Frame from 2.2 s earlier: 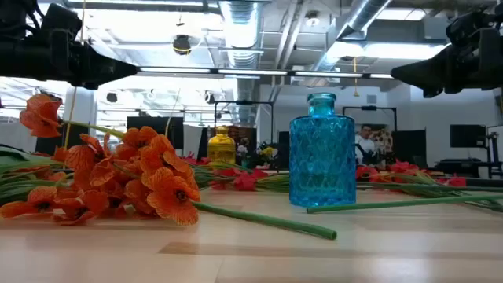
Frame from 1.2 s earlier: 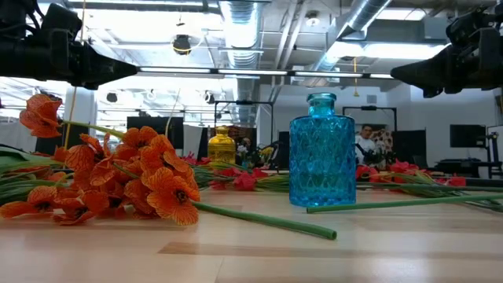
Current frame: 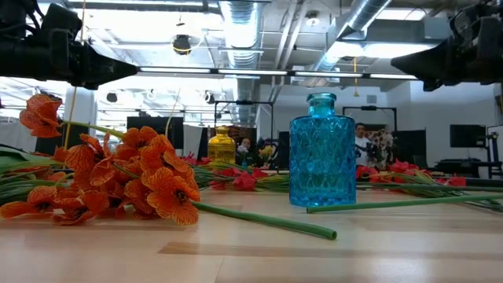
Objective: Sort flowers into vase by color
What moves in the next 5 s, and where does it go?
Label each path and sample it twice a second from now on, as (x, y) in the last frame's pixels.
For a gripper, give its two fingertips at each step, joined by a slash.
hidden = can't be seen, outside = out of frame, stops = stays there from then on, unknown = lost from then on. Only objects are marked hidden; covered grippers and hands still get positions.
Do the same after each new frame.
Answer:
red tulip with green leaves: (432, 201) (432, 201) (432, 201) (432, 201) (432, 201) (432, 201) (432, 201) (439, 198) (453, 168) (436, 116) (377, 81)
robot's left gripper: (136, 73)/(135, 72) (136, 73)/(135, 72) (136, 73)/(135, 72) (136, 73)/(135, 72) (136, 73)/(135, 72) (136, 73)/(135, 72) (136, 73)/(135, 72) (136, 73)/(135, 72) (136, 73)/(135, 71) (136, 73)/(135, 71) (136, 62)/(135, 59)
robot's right gripper: (391, 63)/(391, 64) (393, 48)/(391, 53) (402, 11)/(395, 30) (390, 11)/(382, 31) (451, 46)/(426, 73) outside/(501, 157) outside outside outside (495, 96)/(490, 96) (384, 79)/(382, 78)

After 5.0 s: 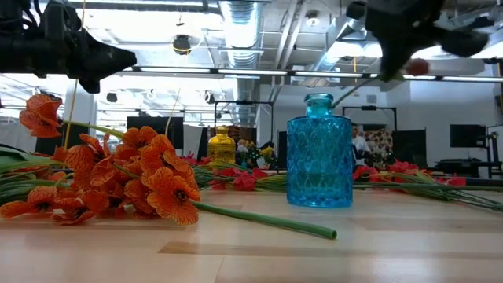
red tulip with green leaves: (377, 81) (348, 69) (313, 63) (283, 55) (268, 55) (265, 51) (265, 52) (264, 56) (263, 60) stops
robot's left gripper: (136, 62)/(135, 59) (135, 54)/(134, 50) (145, 42)/(143, 31) (191, 36)/(191, 25) (249, 41)/(253, 31) (268, 46)/(273, 37) (268, 54)/(272, 44) (267, 57)/(270, 52) (268, 55)/(268, 55) (268, 57)/(268, 57) (264, 65)/(264, 65)
robot's right gripper: (384, 79)/(382, 78) (354, 62)/(352, 61) (317, 57)/(315, 56) (285, 50)/(284, 48) (284, 46)/(282, 44) (282, 43)/(280, 41) (282, 43)/(280, 41) (282, 43)/(280, 41) (281, 42)/(278, 38) (277, 39)/(271, 27) (277, 40)/(271, 22)

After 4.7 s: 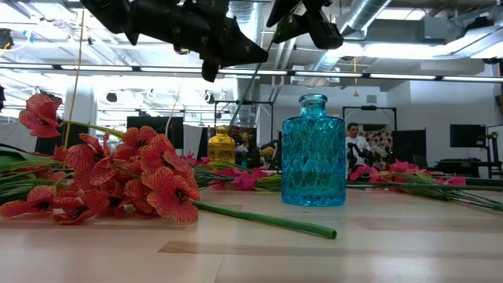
red tulip with green leaves: (262, 61) (260, 63) (252, 62) (240, 63) (240, 64) (240, 67) (244, 75) (247, 88) (248, 101) (246, 104) (244, 98)
robot's left gripper: (267, 59)/(267, 59) (263, 64)/(263, 64) (251, 62)/(251, 62) (240, 67)/(240, 67) (240, 70)/(240, 70) (240, 73)/(240, 73) (245, 82)/(245, 82) (249, 103)/(249, 103) (247, 106)/(247, 106) (246, 110)/(248, 110) (237, 120)/(246, 121)
robot's right gripper: (278, 41)/(271, 25) (275, 38)/(273, 21) (295, 60)/(295, 49) (304, 76)/(306, 68) (304, 78)/(306, 70) (305, 78)/(306, 70) (304, 77)/(306, 69) stops

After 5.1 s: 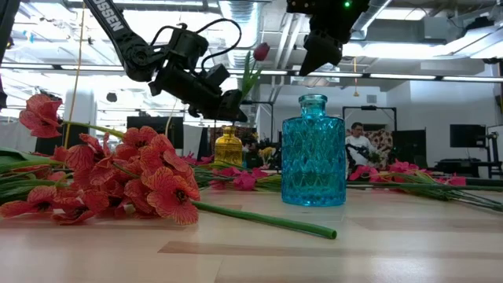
red flower bunch: (420, 183) (420, 183) (420, 183) (420, 183) (420, 183) (420, 183) (421, 183) (422, 184) (422, 184) (424, 176) (420, 153)
robot's left gripper: (236, 121)/(246, 122) (216, 106)/(225, 107) (190, 81)/(195, 80) (186, 82)/(190, 81) (188, 79)/(191, 78) stops
robot's right gripper: (304, 73)/(306, 66) (353, 56)/(357, 55) (372, 69)/(379, 73) (403, 111)/(419, 108) (419, 119)/(441, 112) (425, 144)/(462, 148) (421, 180)/(459, 184) (411, 197)/(448, 201) (414, 199)/(449, 202) (440, 199)/(445, 199) (443, 161)/(447, 161)

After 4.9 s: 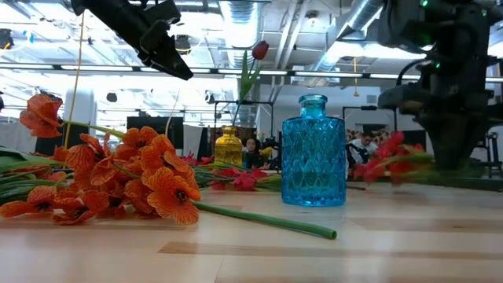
red flower bunch: (426, 166) (398, 99) (369, 33) (347, 30) (325, 28) (318, 39) (317, 41) (316, 45) (313, 60) (311, 76) (310, 86)
flower with long dark green stem: (409, 181) (407, 187) (405, 194) stops
robot's left gripper: (189, 79)/(191, 78) (188, 79)/(192, 77) (188, 80)/(192, 77) (188, 80)/(192, 77) (188, 80)/(192, 77) (188, 80)/(192, 76) (188, 80)/(192, 77) (188, 80)/(192, 76) (188, 80)/(192, 77) (178, 90)/(182, 87) (160, 97)/(161, 89)
robot's right gripper: (444, 170)/(448, 171) (409, 115)/(412, 116) (364, 32)/(366, 33) (335, 4)/(336, 6) (321, 23)/(322, 24) (312, 38)/(314, 39) (313, 38)/(315, 39) (312, 40)/(317, 42) (315, 56)/(326, 60) (328, 65)/(339, 68) (333, 58)/(341, 61)

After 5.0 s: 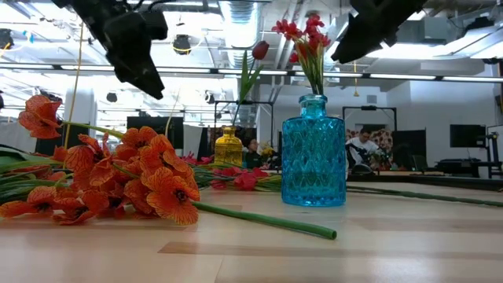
orange flower bunch: (122, 175) (122, 175) (122, 175) (117, 175) (113, 175) (108, 175) (101, 176) (100, 160) (128, 126) (185, 97) (221, 68)
red flower bunch: (245, 178) (245, 178) (245, 178) (245, 178) (245, 178) (245, 178) (255, 178) (295, 180) stops
tulip with thick green stem: (216, 209) (216, 209) (216, 209) (212, 209) (208, 209) (204, 208) (180, 205) (145, 199) stops
robot's left gripper: (160, 97)/(161, 89) (177, 75)/(179, 57) (204, 133)/(213, 119) (201, 175)/(215, 170) (190, 182)/(203, 180) (185, 196)/(197, 196) (184, 198)/(188, 198) (193, 155)/(194, 154) (207, 109)/(207, 108) (240, 73)/(240, 73) (248, 55)/(247, 56)
robot's right gripper: (333, 58)/(341, 61) (334, 50)/(341, 55) (335, 47)/(341, 52) (335, 47)/(341, 52) (336, 46)/(341, 52) (335, 46)/(341, 52) (333, 43)/(339, 50) (333, 43)/(339, 49) (334, 40)/(337, 49) (329, 29)/(334, 46) outside/(333, 31)

